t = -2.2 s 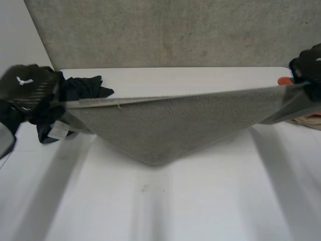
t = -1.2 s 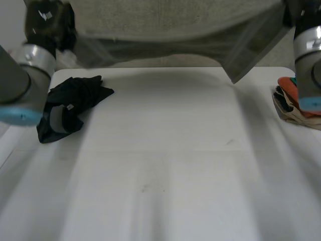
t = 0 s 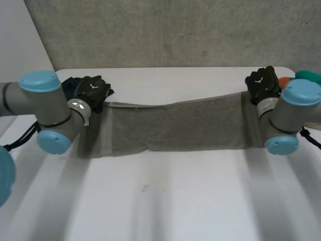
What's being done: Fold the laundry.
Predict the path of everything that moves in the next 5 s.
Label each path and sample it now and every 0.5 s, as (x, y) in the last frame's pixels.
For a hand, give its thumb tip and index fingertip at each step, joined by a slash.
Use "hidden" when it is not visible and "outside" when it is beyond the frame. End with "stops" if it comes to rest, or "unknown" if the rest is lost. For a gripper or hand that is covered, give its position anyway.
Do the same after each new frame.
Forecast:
grey towel: (178, 127) (179, 130) (210, 135) (200, 138) (177, 141) (176, 148) (169, 145) (169, 149) (168, 149) (166, 144) (166, 133)
left robot hand: (100, 109)/(106, 99) (102, 131)/(112, 92) (99, 140)/(112, 92) (101, 143)/(113, 94) (104, 145)/(114, 96) (112, 145)/(124, 95) (136, 153)/(144, 109) (149, 145)/(160, 101) (149, 139)/(176, 87) (161, 156)/(199, 101) (159, 139)/(193, 81)
right robot hand: (251, 101)/(248, 89) (264, 140)/(252, 110) outside outside (188, 150)/(165, 108) (198, 132)/(186, 106) (177, 155)/(163, 127) (190, 154)/(172, 115) (186, 157)/(163, 116) (177, 162)/(161, 130) (179, 141)/(165, 115)

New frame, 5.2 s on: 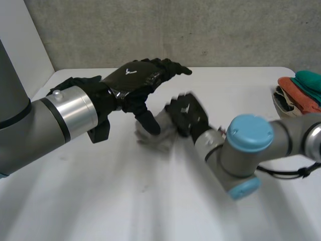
grey towel: (166, 129) (213, 112) (261, 96) (309, 80) stops
dark navy shorts: (70, 105) (70, 105) (70, 105) (70, 105) (79, 96) (89, 87) (105, 96) (130, 132) (146, 133) (156, 119) (168, 130)
left robot hand: (157, 133)/(191, 73) (165, 128)/(199, 63) (173, 123)/(207, 53) (180, 118)/(216, 43) (154, 91)/(181, 40) (128, 64)/(145, 38) (110, 63)/(123, 49) (102, 102)/(121, 81) (94, 99)/(109, 82) (91, 75)/(98, 66) (107, 82)/(113, 65)
right robot hand: (180, 133)/(167, 109) outside outside outside outside outside (234, 126)/(220, 83) (215, 142)/(194, 106) (212, 118)/(195, 94) (216, 78)/(207, 65) (208, 86)/(199, 68)

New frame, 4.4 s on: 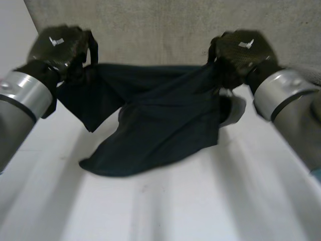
dark navy shorts: (153, 116) (168, 128) (169, 139) (167, 138) (163, 131) (154, 109) (161, 82) (159, 58) (170, 114) (177, 119) (182, 125)
left robot hand: (87, 75)/(94, 66) (108, 75)/(112, 66) (106, 110)/(117, 63) (112, 149)/(122, 120) (107, 157)/(115, 143) (71, 67)/(79, 56) (93, 75)/(99, 69) outside (119, 133)/(125, 121) (127, 92)/(132, 81) (134, 99)/(144, 57)
right robot hand: (218, 77)/(210, 64) (206, 80)/(199, 69) (215, 110)/(201, 64) (223, 130)/(210, 101) (236, 132)/(224, 117) (252, 80)/(240, 70) (225, 53)/(218, 46) (227, 59)/(218, 49) (225, 133)/(214, 116) (238, 108)/(232, 96) (240, 115)/(229, 95)

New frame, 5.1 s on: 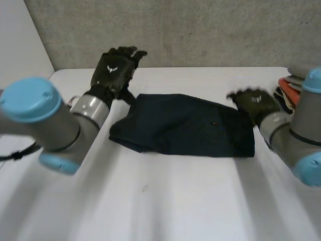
dark navy shorts: (183, 127) (213, 133) (185, 130) (190, 131) (190, 131) (186, 135) (182, 138) (180, 139) (180, 140) (177, 139) (174, 125)
left robot hand: (135, 103)/(146, 53) (134, 118)/(144, 65) (134, 111)/(143, 56) (185, 110)/(205, 79) (167, 133)/(180, 108) (156, 142)/(168, 121) (160, 129)/(177, 103) (159, 132)/(172, 101) (164, 114)/(190, 60) (181, 158)/(231, 95) (171, 132)/(217, 82)
right robot hand: (239, 117)/(227, 96) (281, 124)/(274, 109) (171, 135)/(153, 110) (224, 119)/(216, 78) (221, 132)/(207, 102) (214, 132)/(200, 111) (211, 121)/(199, 87) (211, 134)/(204, 94) (214, 142)/(194, 95) (191, 160)/(178, 132) (191, 128)/(181, 106)

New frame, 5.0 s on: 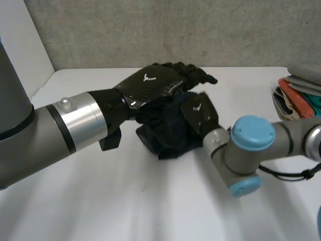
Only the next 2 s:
grey towel: (309, 80) (310, 85) (309, 96) (310, 100) (310, 99)
dark navy shorts: (174, 125) (259, 95) (307, 81) (306, 78) (306, 77)
left robot hand: (171, 132)/(217, 82) (172, 122)/(212, 59) (175, 124)/(210, 55) (181, 125)/(222, 46) (118, 30)/(147, 9)

